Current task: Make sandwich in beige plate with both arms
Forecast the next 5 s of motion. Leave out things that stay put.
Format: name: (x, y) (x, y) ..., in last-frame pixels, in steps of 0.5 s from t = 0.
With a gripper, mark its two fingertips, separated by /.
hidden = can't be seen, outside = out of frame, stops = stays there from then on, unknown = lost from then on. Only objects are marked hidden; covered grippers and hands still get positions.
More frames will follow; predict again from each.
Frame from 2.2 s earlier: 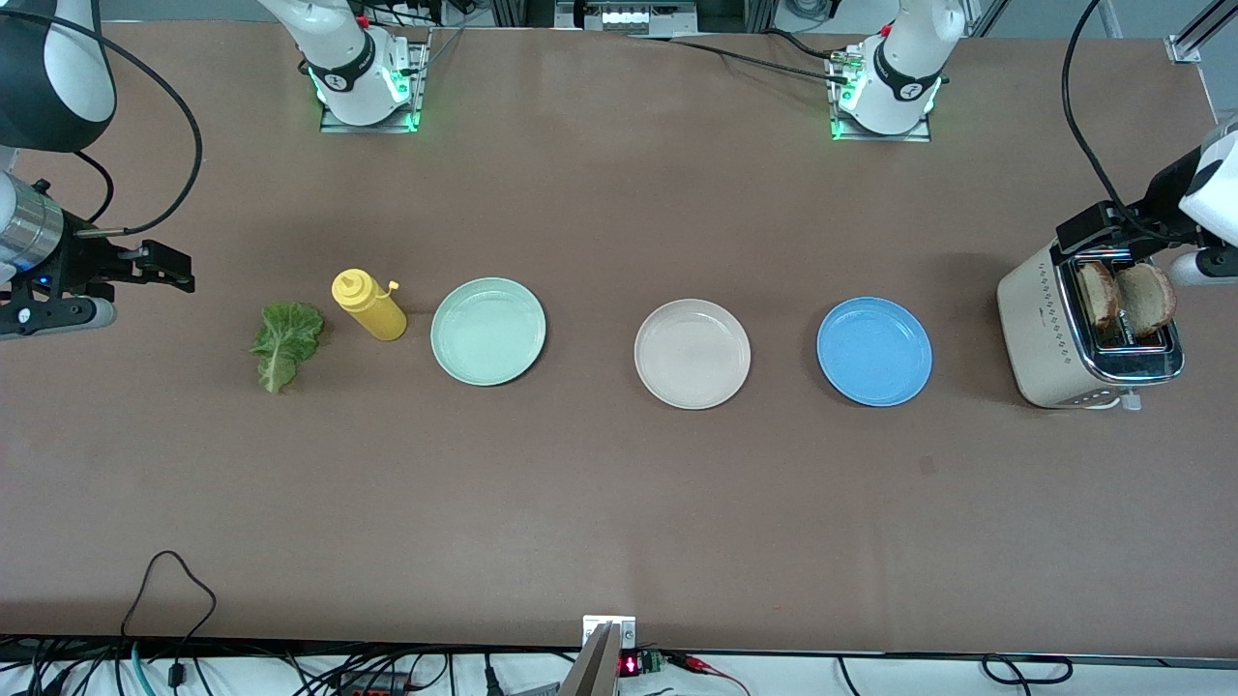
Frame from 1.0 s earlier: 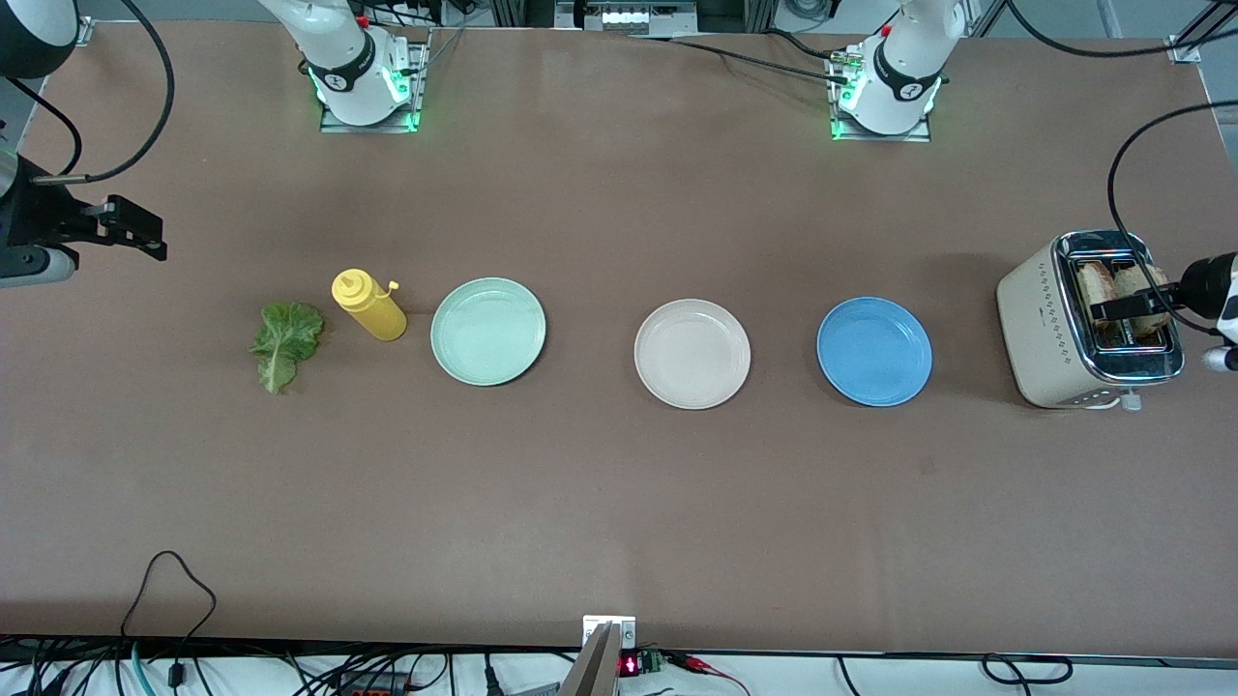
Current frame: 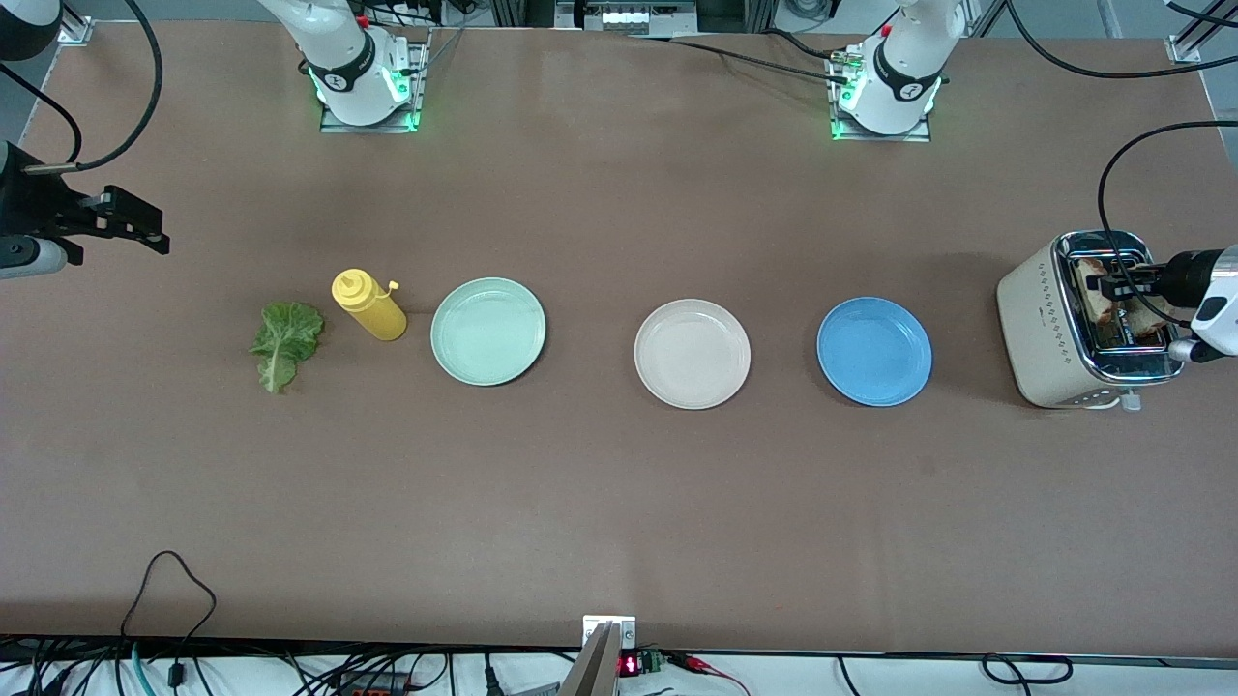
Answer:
bread slice: (1097, 296) (988, 300) (879, 303) (765, 319) (699, 339) (679, 345) (674, 349) (683, 354) stops
robot's left gripper: (1088, 283)/(1095, 281) (1134, 237)/(1139, 236) (962, 246)/(967, 247) (760, 296)/(764, 297) (698, 324)/(702, 325) (687, 326)/(691, 326) (678, 329)/(682, 329) (699, 342)/(705, 342) (711, 353)/(739, 351) (790, 351)/(842, 357) (921, 403)/(981, 402)
robot's right gripper: (85, 257)/(163, 248) (124, 275)/(195, 263) (132, 283)/(201, 271) (142, 289)/(210, 277) (161, 302)/(226, 290) (203, 313)/(257, 295) (247, 333)/(289, 297) (258, 331)/(283, 281) (293, 316)/(304, 262) (315, 316)/(326, 264) (341, 325)/(353, 277)

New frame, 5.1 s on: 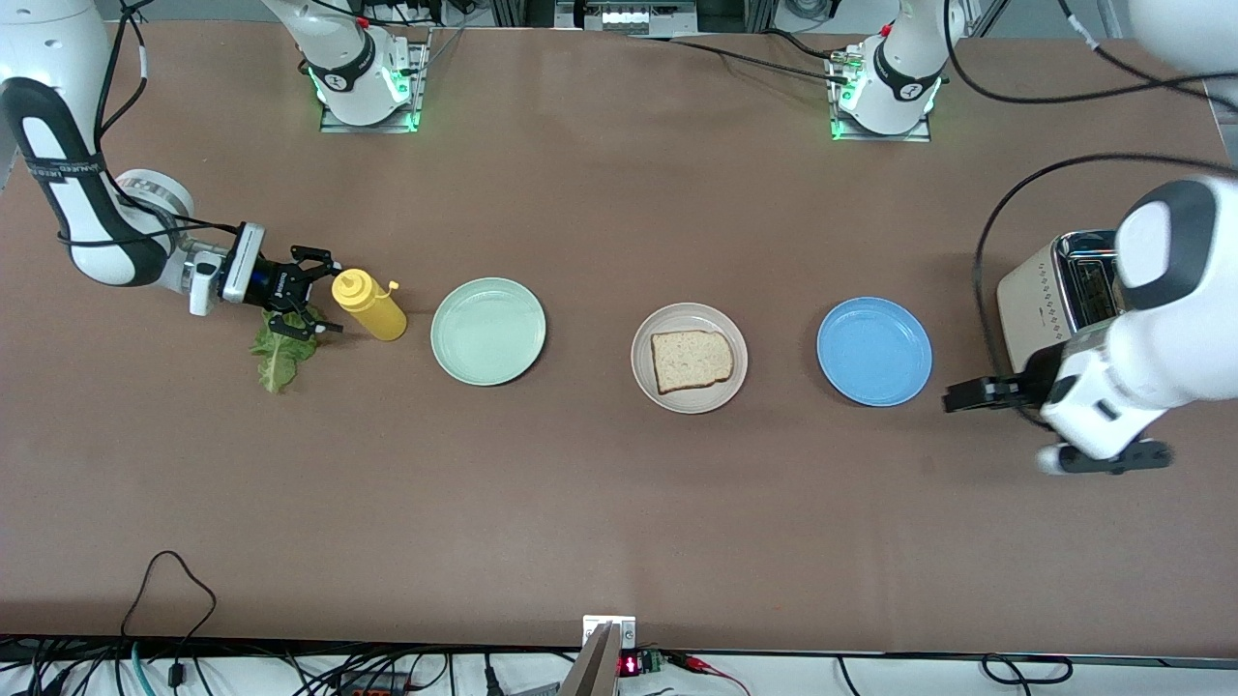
yellow mustard bottle: (369, 305) (369, 305) (366, 313) (400, 321) (435, 329) (513, 318) (581, 308) (601, 304) (569, 324) (507, 318) (439, 305)
robot's left gripper: (947, 403)/(1010, 400) (1058, 325)/(1135, 320) (1044, 283)/(1118, 280) (1051, 279)/(1126, 274) stops
robot's right gripper: (344, 326)/(356, 279) (366, 327)/(377, 280) (366, 333)/(374, 302) (363, 356)/(370, 325) (415, 346)/(426, 314) (475, 332)/(490, 303) (560, 313)/(573, 288) (579, 312)/(592, 289) (536, 332)/(554, 308) (445, 311)/(462, 282) (391, 315)/(401, 283)

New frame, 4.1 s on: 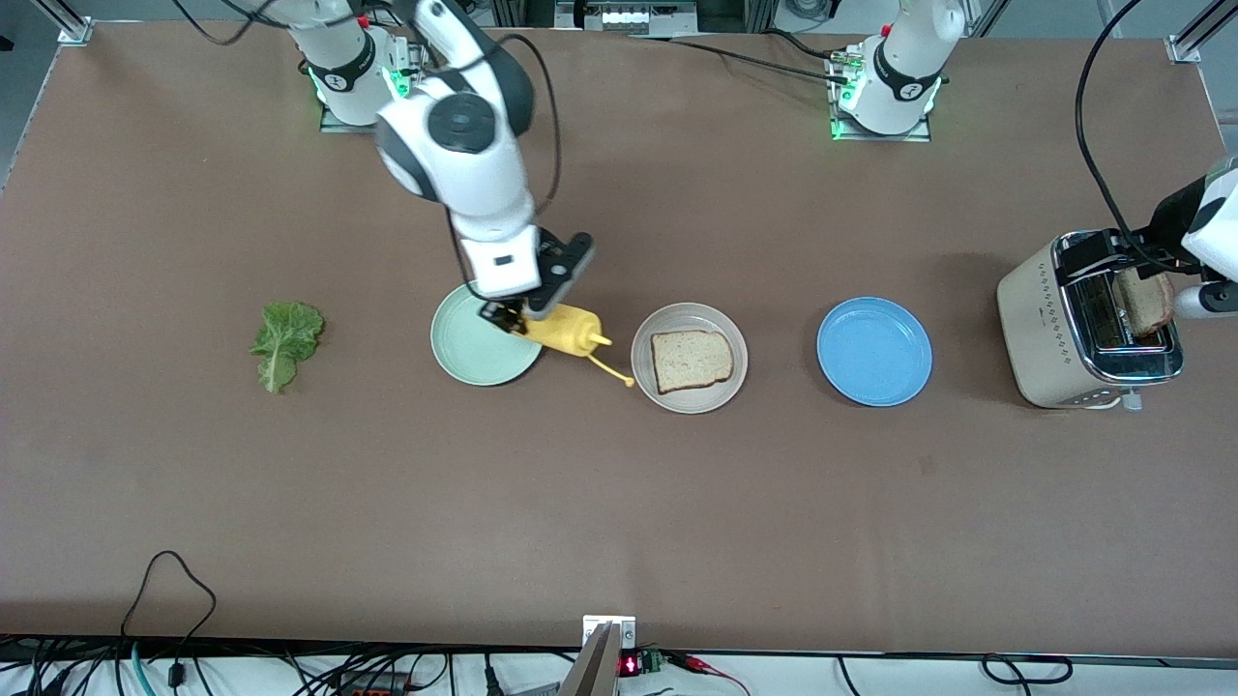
yellow mustard bottle: (561, 329) (493, 315) (425, 302) (373, 292) (377, 292) (384, 293) (386, 293) (380, 295) stops
robot's left gripper: (1060, 279)/(1134, 273) (1056, 279)/(1129, 274) (1054, 278)/(1132, 274) (1050, 278)/(1129, 274) (1050, 278)/(1128, 274) (1050, 278)/(1128, 274) (1032, 276)/(1111, 275) stops
robot's right gripper: (519, 330)/(538, 305) (429, 310)/(444, 280) (387, 314)/(395, 283) (365, 311)/(369, 282) (381, 310)/(384, 283) (385, 311)/(388, 283) (386, 313)/(389, 281) (363, 330)/(371, 281) (305, 340)/(319, 290) (252, 341)/(271, 292) (213, 351)/(250, 325)

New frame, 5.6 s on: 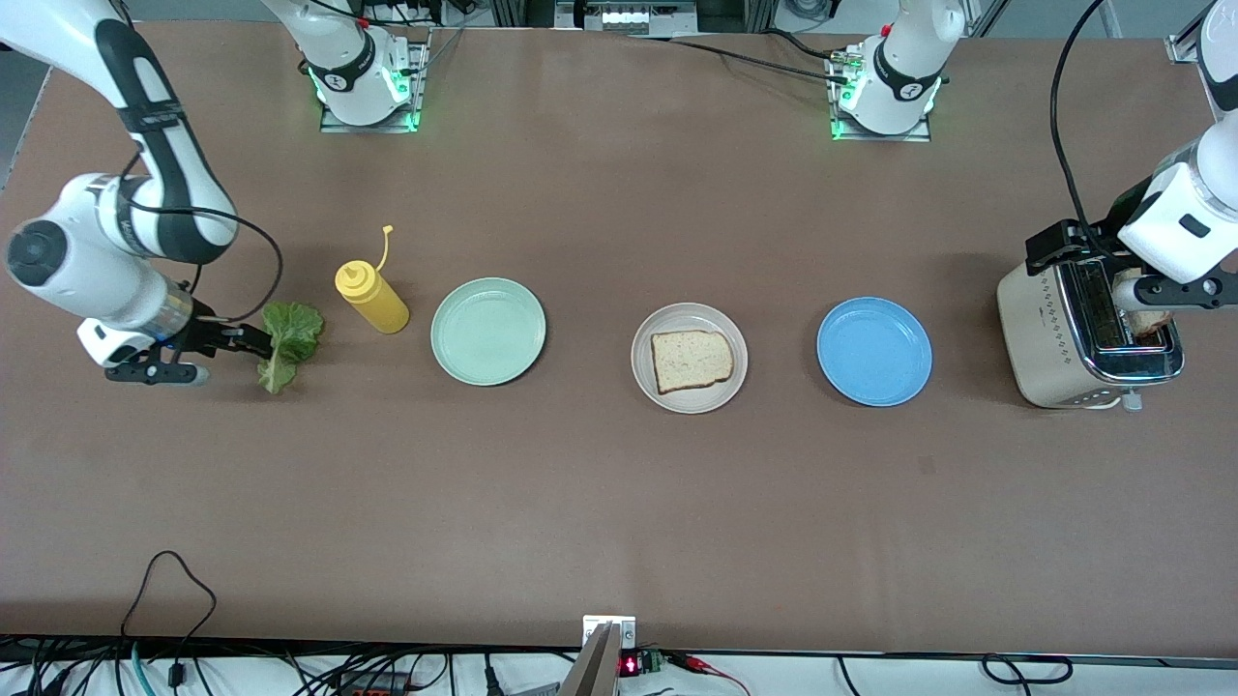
green lettuce leaf: (286, 344) (286, 344) (286, 344) (284, 342) (251, 324) (261, 274) (388, 240) (538, 259) (611, 305) (684, 351) (690, 360)
robot's left gripper: (1030, 268)/(1108, 267) (1030, 268)/(1108, 267) (1032, 268)/(1109, 266) (1032, 268)/(1110, 266) (1032, 268)/(1110, 266) (1033, 268)/(1111, 266) (1043, 271)/(1121, 268) (1045, 288)/(1119, 283) (1146, 307)/(1213, 292) (1168, 304)/(1225, 299) (1143, 305)/(1189, 303)
robot's right gripper: (214, 352)/(265, 354) (237, 360)/(287, 364) (245, 363)/(283, 363) (263, 365)/(264, 365) (240, 361)/(242, 361) (216, 293)/(218, 293) (361, 253)/(362, 254) (531, 271)/(533, 272) (608, 321)/(609, 322) (648, 352)/(649, 354) (664, 336)/(673, 355)

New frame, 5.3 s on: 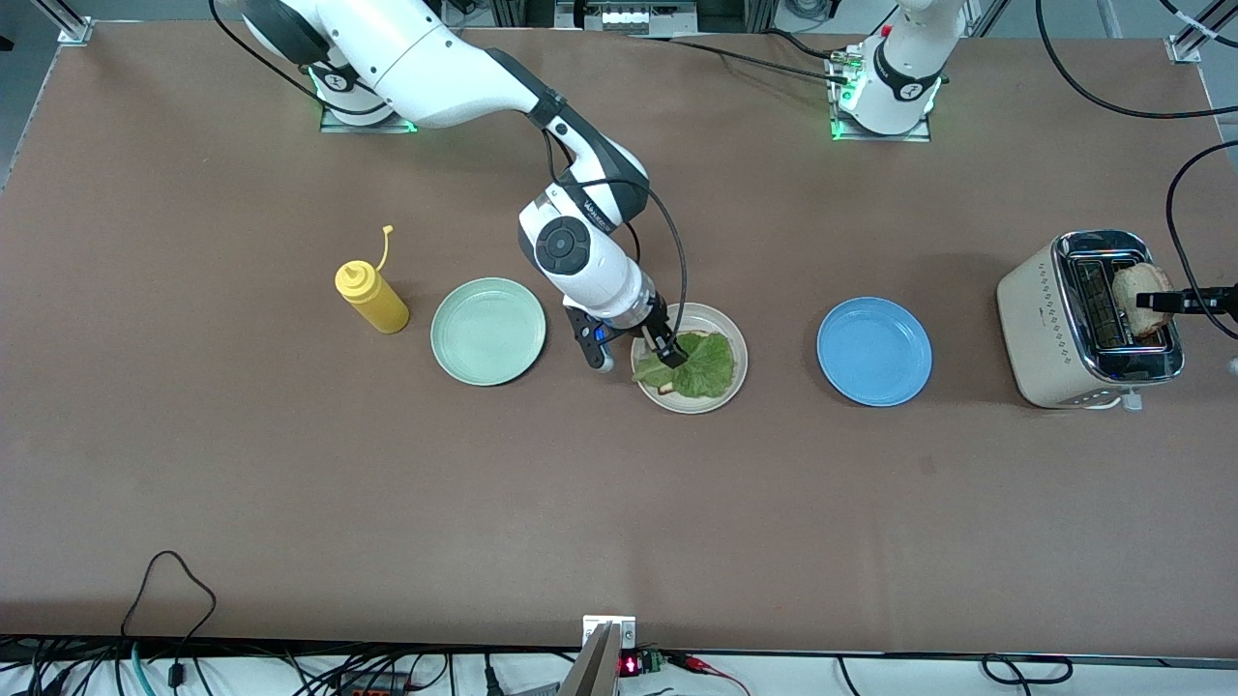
bread slice: (1143, 300) (1149, 290) (1019, 296) (889, 301) (776, 318) (712, 335) (690, 343) (688, 350) stops
robot's left gripper: (1138, 301)/(1166, 299) (1162, 283)/(1169, 282) (1194, 212)/(1200, 213) (946, 277)/(950, 278) (771, 304)/(774, 304) (733, 331)/(736, 331) (708, 333)/(711, 333) (708, 342)/(711, 343) (710, 353)/(720, 355) (723, 374)/(746, 376) (766, 368)/(801, 380)
robot's right gripper: (663, 323)/(681, 356) (553, 311)/(592, 351) (357, 296)/(413, 314) (187, 286)/(258, 284) (156, 274)/(229, 273) (125, 277)/(198, 280) (112, 277)/(185, 282) stops

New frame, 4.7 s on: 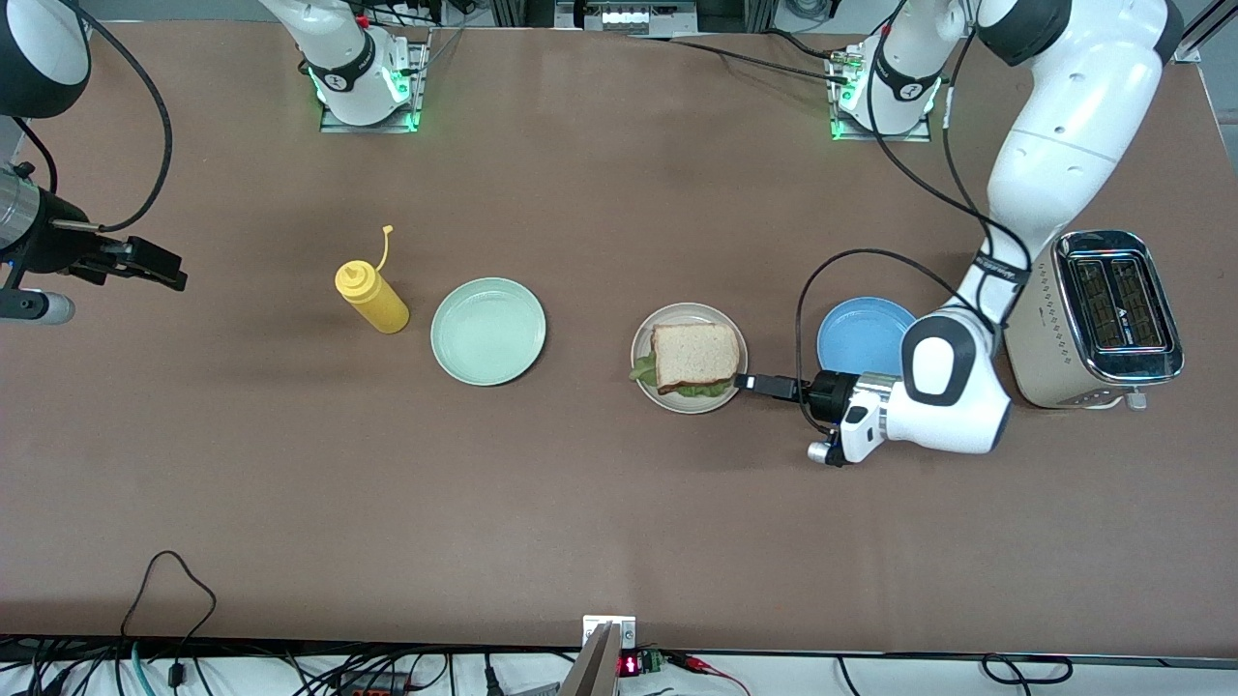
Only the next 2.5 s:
robot's left gripper: (733, 380)/(757, 384) (795, 359)/(837, 374) (935, 364)/(995, 376) (1004, 353)/(1075, 362) (1086, 296)/(1164, 294) (1071, 274)/(1146, 270)

